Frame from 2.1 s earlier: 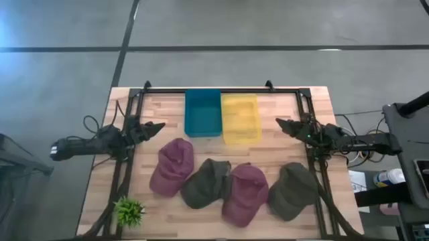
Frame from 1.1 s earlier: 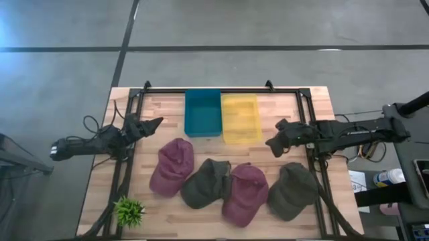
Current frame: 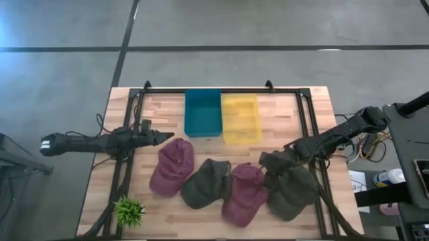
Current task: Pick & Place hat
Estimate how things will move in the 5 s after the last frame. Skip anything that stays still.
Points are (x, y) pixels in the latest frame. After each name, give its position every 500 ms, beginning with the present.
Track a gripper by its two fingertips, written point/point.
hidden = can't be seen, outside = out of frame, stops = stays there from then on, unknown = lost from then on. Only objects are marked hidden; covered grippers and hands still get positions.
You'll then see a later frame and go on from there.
maroon cap: (245, 194) (245, 194) (245, 194) (245, 194) (247, 183) stops
robot's left gripper: (175, 136)/(175, 136) (175, 153)/(175, 154) (174, 157)/(174, 158) stops
robot's right gripper: (263, 184)/(266, 177) (251, 200)/(255, 193) (241, 228)/(244, 219) outside/(231, 233) (238, 223)/(241, 216) (245, 230)/(248, 223) (249, 233)/(252, 226) (249, 233)/(252, 226) (250, 231)/(253, 223) (248, 231)/(250, 223) (246, 230)/(248, 223)

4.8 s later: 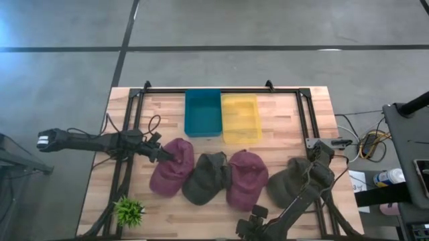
maroon cap: (247, 180) (247, 180) (247, 180) (247, 180) (247, 180) (247, 178) (249, 174) (249, 172) (247, 170) (249, 158) (254, 132)
dark grey cap: (206, 178) (206, 178) (206, 178) (206, 178) (206, 178) (207, 177) (208, 176) (207, 175) (205, 174) (206, 171) (210, 166)
robot's left gripper: (174, 158)/(175, 159) (173, 158)/(174, 159) (174, 158)/(174, 160) (174, 158)/(174, 160) (174, 158)/(174, 160) (174, 158)/(174, 160) (174, 158)/(174, 160) (174, 158)/(174, 160) (175, 156)/(175, 158) (178, 148)/(177, 149) (183, 135)/(181, 139)
robot's right gripper: (246, 231)/(249, 224) (243, 229)/(245, 222) (241, 230)/(242, 222) (242, 230)/(243, 218) (237, 222)/(238, 210) (234, 212)/(235, 202) (241, 202)/(243, 193) (246, 194)/(248, 186) (244, 183)/(247, 179) (246, 174)/(246, 174) (274, 124)/(274, 124)

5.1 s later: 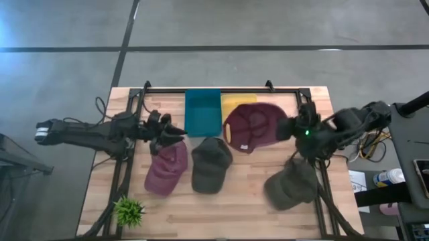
maroon cap: (255, 127) (234, 137) (225, 140) (230, 136) (238, 133) (236, 134) (233, 135) (227, 141) (214, 145) (211, 143) (211, 143)
robot's left gripper: (187, 132)/(186, 137) (222, 136)/(222, 142) (232, 127)/(233, 134) (226, 120)/(228, 127) (210, 120)/(212, 128) (189, 128)/(193, 134) (209, 133)/(211, 139) (220, 127)/(223, 133) (214, 132)/(217, 138) (215, 128)/(217, 135) (207, 126)/(209, 133)
robot's right gripper: (276, 121)/(276, 121) (255, 130)/(255, 130) (241, 134)/(241, 134) (250, 129)/(250, 129) (261, 126)/(261, 126) (259, 127)/(259, 127) (253, 128)/(253, 128) (239, 140)/(239, 140) (226, 144)/(226, 144) (222, 146)/(222, 146) (222, 143)/(222, 143)

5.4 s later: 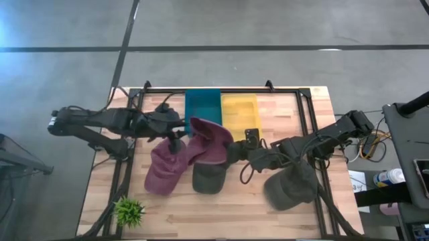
maroon cap: (210, 142) (210, 142) (209, 142) (212, 138) (226, 126) (239, 114) (239, 111) (241, 115) stops
robot's left gripper: (187, 125)/(189, 131) (196, 141)/(198, 147) (206, 140)/(208, 146) (195, 133)/(197, 139) (184, 120)/(187, 127) (186, 115)/(188, 122) (187, 105)/(189, 111) (190, 99)/(193, 105) (192, 99)/(197, 105) (199, 114)/(202, 120) (176, 134)/(178, 140)
robot's right gripper: (223, 142)/(223, 142) (222, 141)/(222, 141) (222, 143)/(222, 143) (223, 141)/(223, 141) (239, 127)/(239, 127) (252, 113)/(252, 113) (247, 110)/(247, 110) (244, 120)/(244, 120) (243, 128)/(243, 123) (250, 132)/(251, 122) (250, 142)/(254, 133)

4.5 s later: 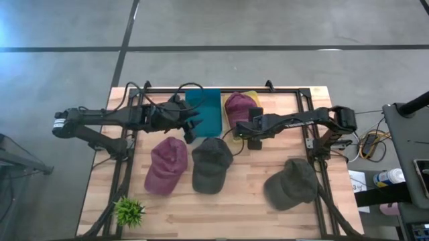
maroon cap: (167, 167) (167, 167) (167, 167) (176, 167) (180, 168) (184, 169) (190, 172) stops
dark grey cap: (211, 165) (211, 165) (211, 165) (212, 165) (217, 165) (221, 165) (225, 165) stops
robot's left gripper: (199, 114)/(202, 120) (176, 134)/(178, 140) (164, 160)/(165, 165) (188, 162)/(188, 168) (196, 162)/(196, 167) (184, 172)/(184, 178) (203, 180)/(203, 186) (205, 164)/(206, 169) (202, 163)/(203, 167) (203, 164)/(205, 168) (208, 163)/(209, 164)
robot's right gripper: (250, 132)/(251, 122) (250, 142)/(254, 133) (244, 159)/(248, 152) (241, 171)/(247, 164) (242, 179)/(248, 172) (241, 186)/(245, 178) stops

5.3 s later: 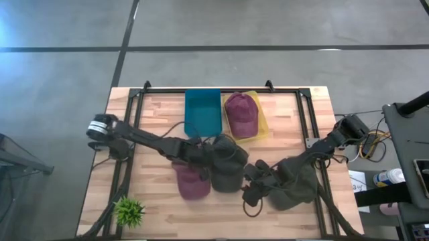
maroon cap: (191, 170) (200, 144) (211, 131) (225, 139) (238, 146) (231, 135) (232, 135) (233, 136) (234, 138) (232, 148) (230, 157)
robot's left gripper: (210, 160)/(210, 160) (205, 135)/(205, 135) (212, 125)/(212, 125) (222, 123)/(222, 123) (233, 133)/(233, 133) (231, 130)/(231, 130) (232, 128)/(232, 128) (233, 128)/(233, 128) (232, 132)/(232, 133) (208, 147)/(208, 148) (200, 145)/(200, 146)
robot's right gripper: (241, 189)/(245, 180) (241, 189)/(245, 180) (237, 177)/(242, 170) (244, 187)/(249, 183) (244, 188)/(248, 184) (246, 174)/(249, 170) (246, 164)/(250, 160) (242, 159)/(246, 155) (242, 158)/(243, 158) (258, 154)/(258, 154) (255, 159)/(255, 159)

